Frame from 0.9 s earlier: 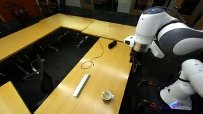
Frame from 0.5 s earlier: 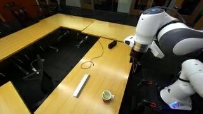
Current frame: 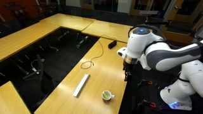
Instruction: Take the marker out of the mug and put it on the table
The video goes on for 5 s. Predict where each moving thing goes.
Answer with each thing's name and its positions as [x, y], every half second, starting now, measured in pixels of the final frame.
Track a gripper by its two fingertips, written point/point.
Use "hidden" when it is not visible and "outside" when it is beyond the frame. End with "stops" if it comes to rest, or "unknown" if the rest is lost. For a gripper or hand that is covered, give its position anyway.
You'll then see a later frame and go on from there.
yellow marker: [106, 96] [106, 96] [106, 96] [106, 96] [106, 96] [106, 96] [106, 96] [106, 96] [107, 89] [111, 83] [115, 85]
gripper: [124, 70]/[125, 80] [117, 80]/[116, 89] [115, 85]/[114, 94] [115, 85]/[114, 94] [111, 88]/[111, 94] [109, 92]/[108, 96] [106, 93]/[106, 97] [104, 95]/[104, 97] [104, 88]/[104, 90] [110, 82]/[110, 83] [115, 85]/[116, 86]

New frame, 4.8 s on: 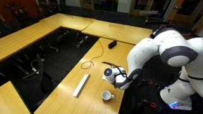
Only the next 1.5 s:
gripper: [114, 83]/[114, 85] [115, 85]/[116, 86] [112, 80]/[116, 82] [107, 77]/[113, 82]

